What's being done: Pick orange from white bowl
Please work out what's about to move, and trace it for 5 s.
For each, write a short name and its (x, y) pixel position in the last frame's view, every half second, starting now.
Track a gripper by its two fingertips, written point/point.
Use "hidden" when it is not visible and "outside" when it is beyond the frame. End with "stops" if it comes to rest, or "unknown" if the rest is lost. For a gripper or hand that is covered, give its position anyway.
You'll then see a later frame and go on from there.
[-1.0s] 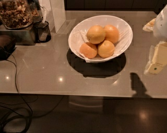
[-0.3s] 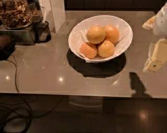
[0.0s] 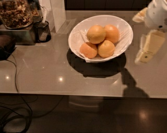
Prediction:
yellowish orange: (96, 35) (96, 35) (96, 35) (96, 35) (96, 35) (96, 35) (96, 35) (96, 35) (96, 35) (96, 35) (99, 36)
white robot gripper with cream fingers: (136, 63)/(133, 20) (118, 52)/(110, 14) (112, 48)/(103, 11) (107, 46)/(99, 13) (100, 46)/(92, 18) (98, 49)/(92, 25) (94, 45)/(90, 29) (94, 45)/(90, 29) (94, 45)/(90, 29) (94, 45)/(90, 29) (97, 48)/(93, 29)

